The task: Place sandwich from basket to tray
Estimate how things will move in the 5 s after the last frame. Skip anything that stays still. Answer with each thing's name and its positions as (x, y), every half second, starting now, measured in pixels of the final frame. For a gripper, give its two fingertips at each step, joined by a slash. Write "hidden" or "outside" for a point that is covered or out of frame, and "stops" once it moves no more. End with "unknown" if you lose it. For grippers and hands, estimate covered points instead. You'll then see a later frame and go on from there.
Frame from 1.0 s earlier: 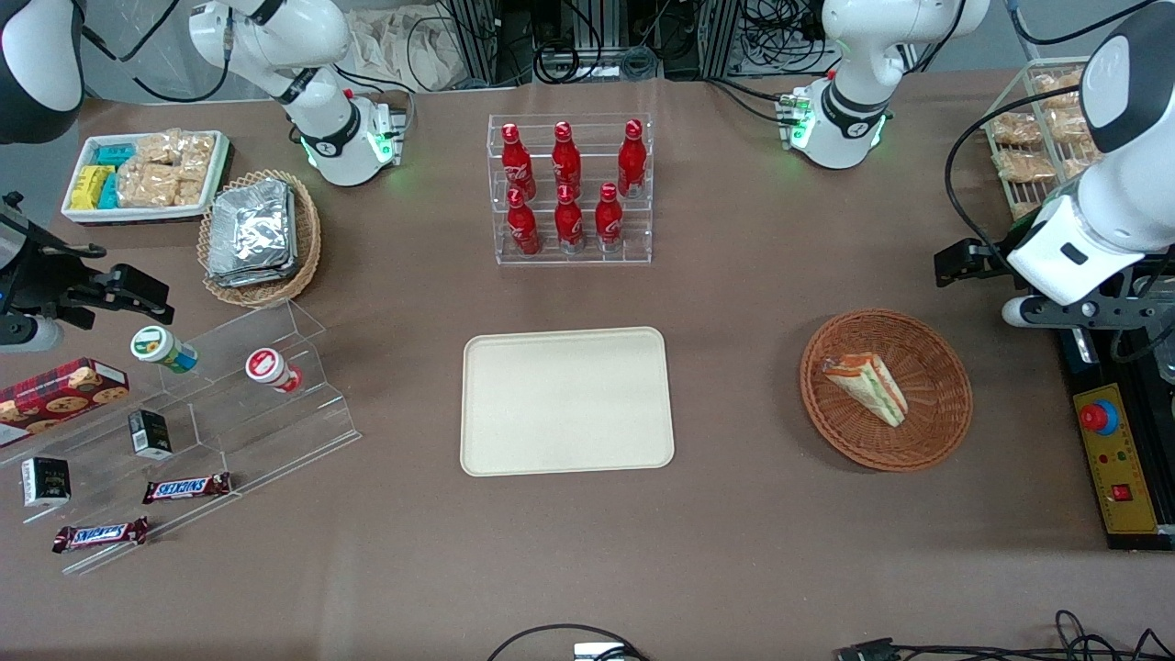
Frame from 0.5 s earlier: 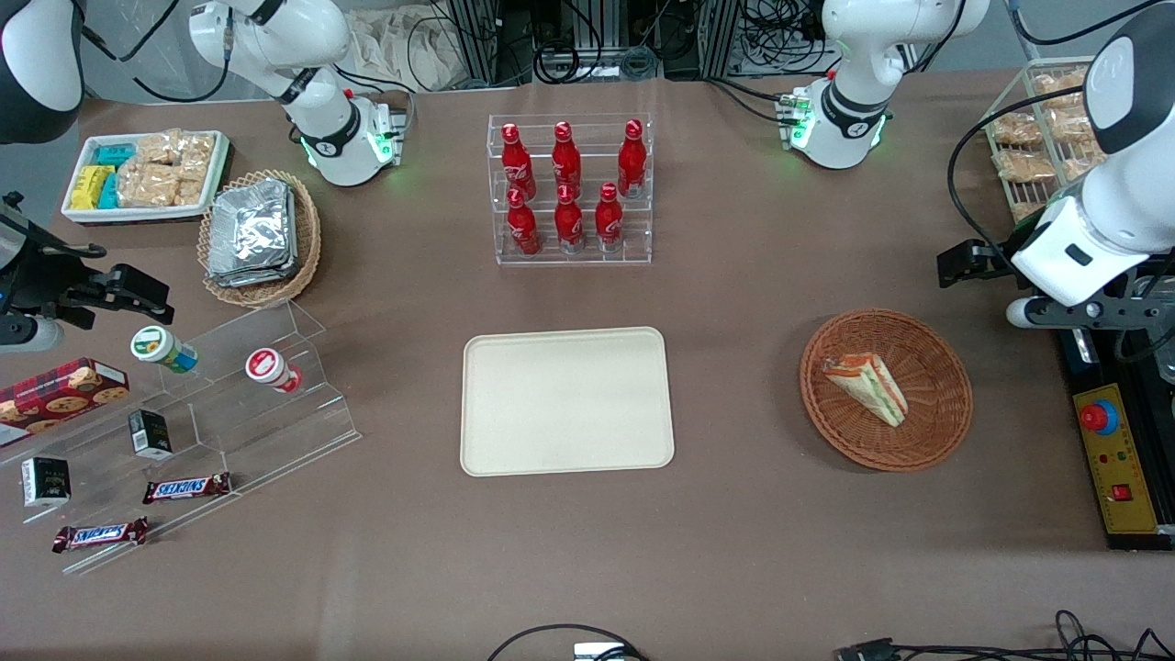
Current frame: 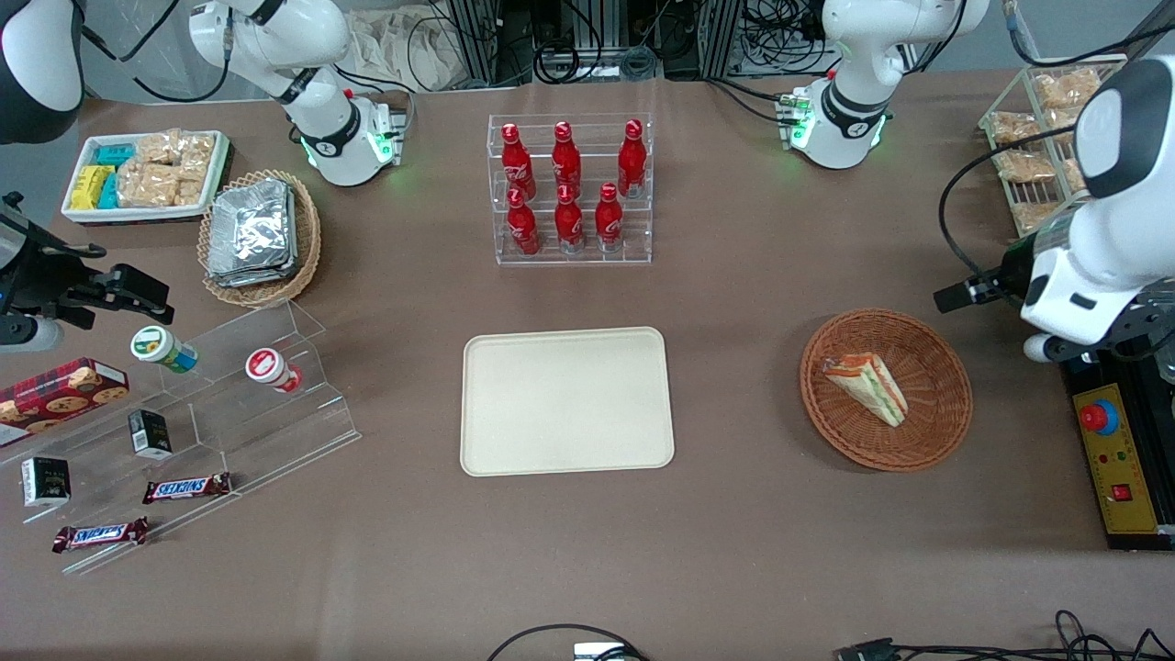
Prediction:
wrapped triangular sandwich: (868, 386) (868, 386) (868, 386) (868, 386) (870, 385) (902, 369) (808, 355) (692, 353) hidden hidden (646, 387)
gripper: (941, 304)/(1003, 282) (907, 350)/(958, 322) (881, 379)/(925, 350) (858, 391)/(896, 362) (862, 389)/(882, 373) (896, 364)/(908, 361) (807, 344)/(819, 345) (690, 341)/(701, 342) (649, 362)/(659, 363) (648, 373)/(661, 374) (638, 388)/(688, 391)

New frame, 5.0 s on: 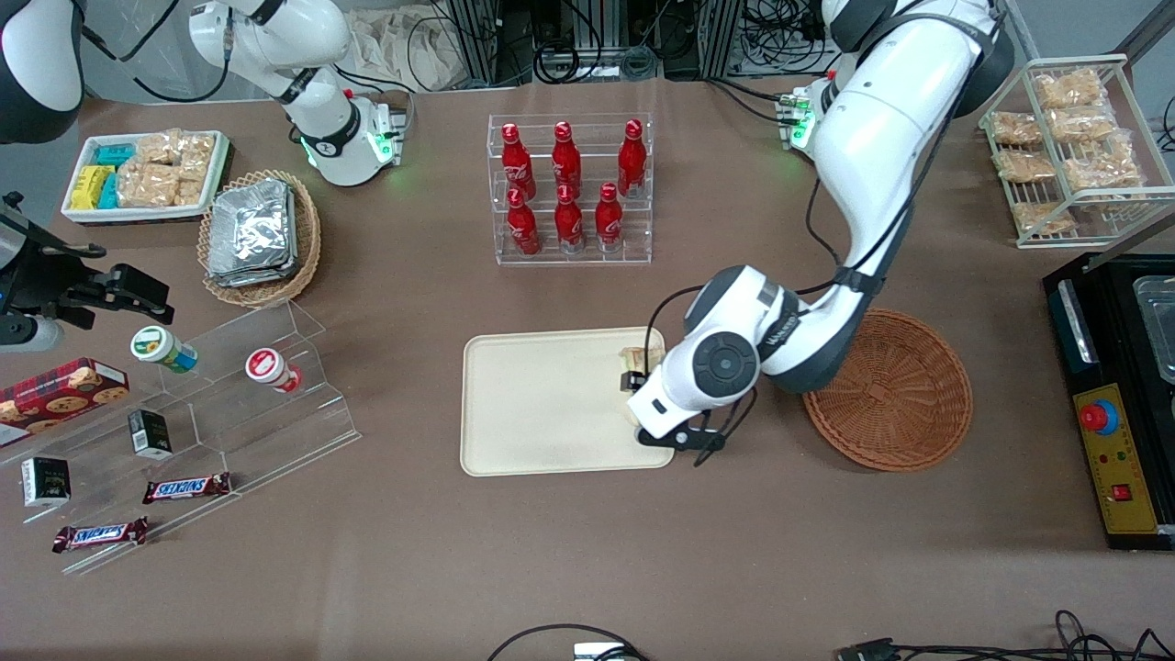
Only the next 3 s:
gripper: (638, 387)/(687, 391) (742, 377)/(803, 372) (914, 317)/(987, 313) (930, 288)/(1003, 284) (925, 283)/(997, 277) (937, 279)/(1009, 273) (934, 283)/(1007, 277)

